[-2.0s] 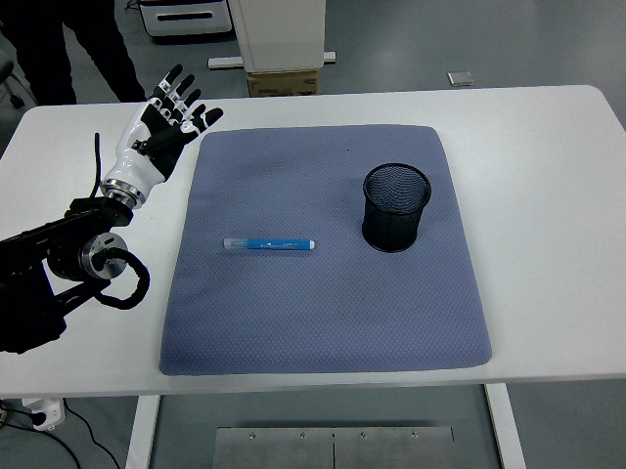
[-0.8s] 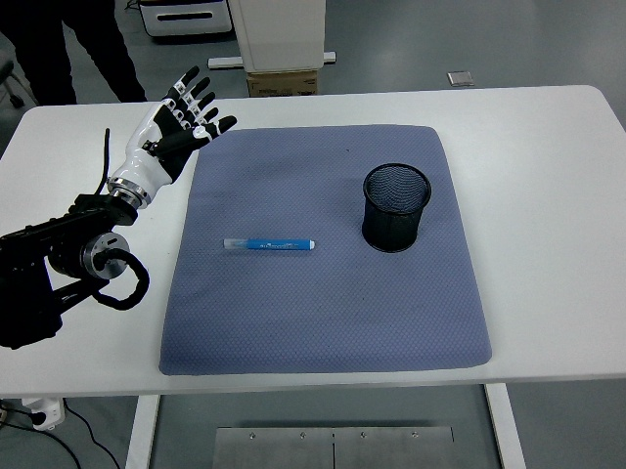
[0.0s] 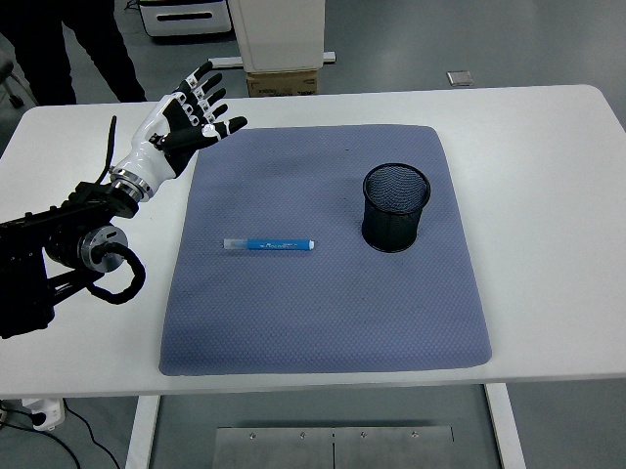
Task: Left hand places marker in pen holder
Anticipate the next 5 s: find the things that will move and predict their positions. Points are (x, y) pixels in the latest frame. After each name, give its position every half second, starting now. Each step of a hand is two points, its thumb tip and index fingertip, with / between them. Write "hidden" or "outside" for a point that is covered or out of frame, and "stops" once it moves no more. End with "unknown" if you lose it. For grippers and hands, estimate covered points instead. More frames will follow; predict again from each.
black and white left robot hand: (246, 120)/(211, 64) (265, 134)/(242, 66) (270, 157)/(264, 79) (268, 161)/(272, 82) (282, 184)/(293, 104) (274, 222)/(296, 150) (240, 230)/(268, 163) (242, 227)/(271, 163) (246, 236)/(274, 175) (255, 247)/(283, 185) (253, 246)/(281, 182)

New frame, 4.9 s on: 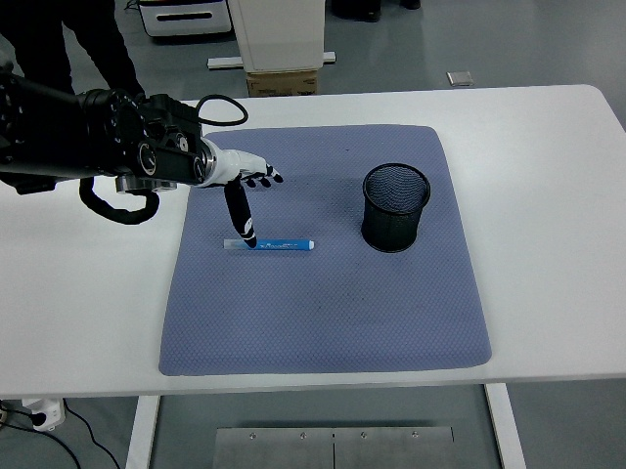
black and white left robot hand: (253, 245)/(282, 181) (251, 251)/(275, 187) (236, 250)/(259, 186) (225, 253)/(247, 190) (222, 253)/(243, 190) (229, 251)/(249, 187) (248, 257)/(267, 193) (248, 252)/(266, 215) (242, 248)/(259, 217) (239, 248)/(256, 220) (239, 250)/(257, 223)

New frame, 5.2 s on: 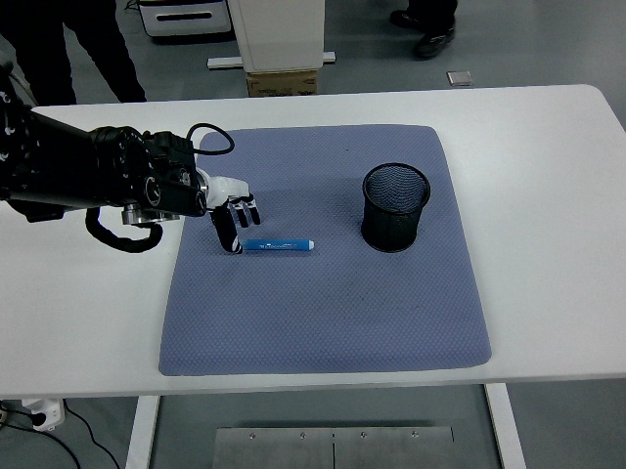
black and white left robot hand: (240, 251)/(258, 224) (240, 247)/(258, 221) (241, 251)/(259, 225) (238, 252)/(257, 226) (235, 248)/(252, 233) (235, 252)/(251, 236) (235, 253)/(252, 238) (235, 252)/(252, 236) (234, 250)/(250, 235) stops

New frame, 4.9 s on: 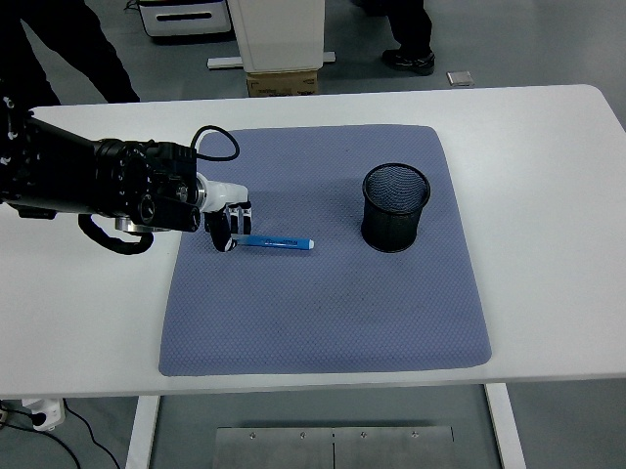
blue marker: (269, 241) (271, 238) (269, 231) (266, 228) (266, 231) (265, 236) stops
black and white left robot hand: (234, 244)/(246, 234) (235, 238)/(247, 228) (233, 230)/(245, 220) (231, 225)/(242, 217) (231, 228)/(241, 221) (230, 229)/(242, 221) (229, 237)/(242, 228) stops

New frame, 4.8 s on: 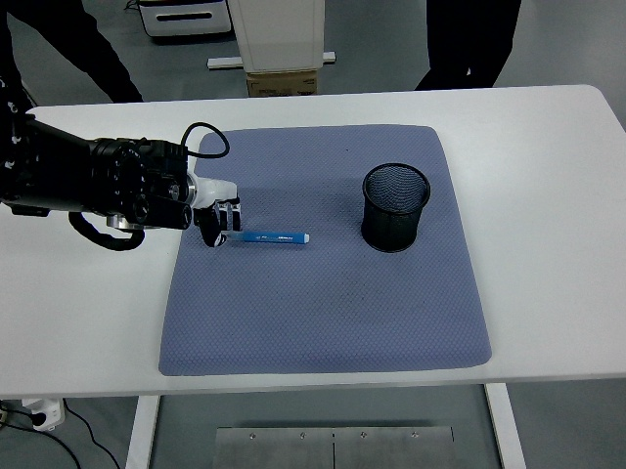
blue marker: (265, 236) (265, 236) (265, 236) (265, 237) (264, 239) (263, 238) (262, 239) (261, 238) (257, 233) (254, 227) (253, 217)
black and white left robot hand: (224, 239)/(237, 231) (230, 243)/(242, 232) (229, 242)/(243, 232) (229, 241)/(242, 232) (228, 240)/(240, 232) (227, 239)/(239, 231) (225, 239)/(238, 231) (224, 239)/(237, 230) (221, 234)/(234, 224) (218, 226)/(231, 218) (217, 216)/(229, 208)

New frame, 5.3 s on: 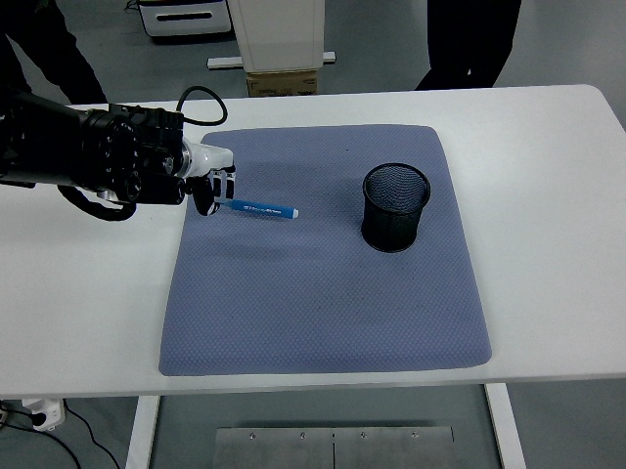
blue marker: (253, 207) (249, 181) (246, 150) (258, 122) (277, 101) (297, 87) (310, 76) (334, 74) (356, 88) (364, 95) (362, 99)
black and white left robot hand: (217, 207)/(230, 199) (212, 181)/(225, 173) (208, 150)/(221, 141) (218, 122)/(231, 111) (237, 100)/(252, 90) (255, 83)/(270, 74) (266, 70)/(283, 61) (288, 65)/(306, 57) (311, 72)/(331, 66) (322, 74)/(340, 71) (322, 74)/(340, 73)

